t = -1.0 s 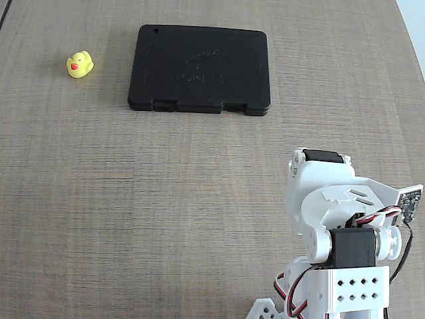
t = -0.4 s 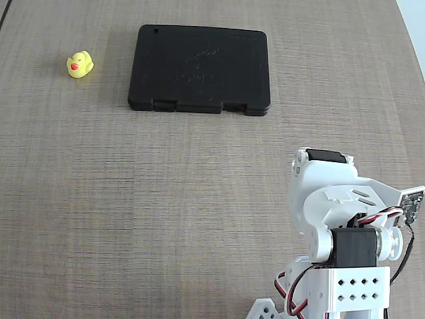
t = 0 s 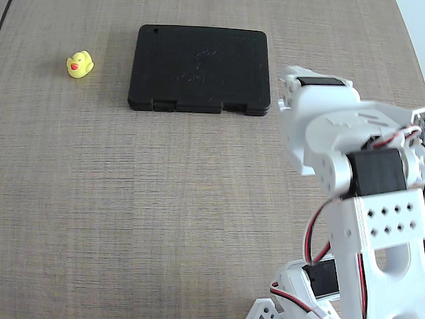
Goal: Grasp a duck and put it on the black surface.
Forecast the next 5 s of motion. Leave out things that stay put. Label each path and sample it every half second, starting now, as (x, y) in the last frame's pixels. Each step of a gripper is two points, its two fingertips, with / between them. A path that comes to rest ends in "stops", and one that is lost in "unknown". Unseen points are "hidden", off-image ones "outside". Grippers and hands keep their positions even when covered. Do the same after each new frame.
yellow rubber duck: (80, 64) (80, 64) hidden hidden hidden (80, 64) (80, 64) (82, 64) (88, 60) hidden (189, 45)
gripper: (283, 97)/(285, 83) (141, 92)/(131, 71) (89, 86)/(79, 68) (72, 71)/(64, 55) (76, 72)/(68, 55) (87, 60)/(80, 44) (87, 66)/(80, 50) (85, 61)/(84, 58) (117, 35)/(116, 33) outside (197, 35)/(196, 32)

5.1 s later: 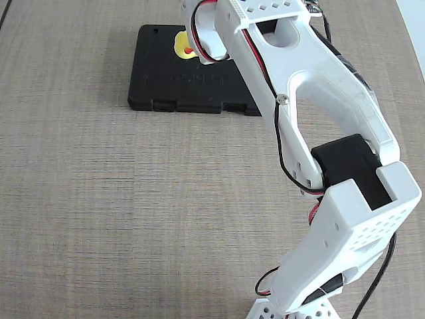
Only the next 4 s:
yellow rubber duck: (189, 45) (193, 50) (198, 56) (201, 60) (198, 56) stops
gripper: (198, 45)/(198, 41) (196, 53)/(195, 49) (210, 45)/(210, 42) (210, 60)/(209, 55) (210, 61)/(208, 38) (289, 48)/(289, 47) (301, 107)/(301, 107) (312, 114)/(312, 114) (303, 166)/(303, 166)

